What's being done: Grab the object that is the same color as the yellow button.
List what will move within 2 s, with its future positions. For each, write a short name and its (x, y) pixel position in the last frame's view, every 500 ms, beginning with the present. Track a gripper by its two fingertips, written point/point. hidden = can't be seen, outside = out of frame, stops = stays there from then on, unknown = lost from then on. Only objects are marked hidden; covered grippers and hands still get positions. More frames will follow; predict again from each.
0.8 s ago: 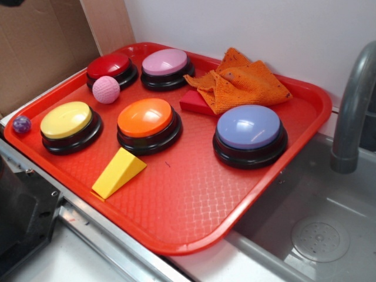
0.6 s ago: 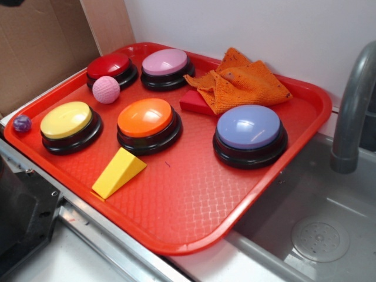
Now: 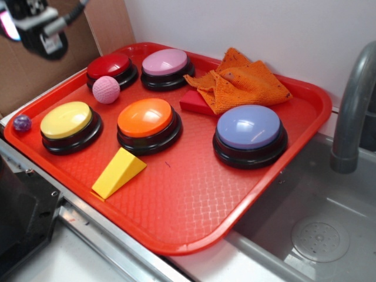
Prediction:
yellow wedge block: (118, 173) (118, 173) (117, 172) (116, 167) (110, 139)
robot's right gripper: (31, 41)/(60, 55) (81, 115)/(113, 132) (102, 159)/(136, 176) (113, 173)/(141, 185) (112, 162)/(137, 174)

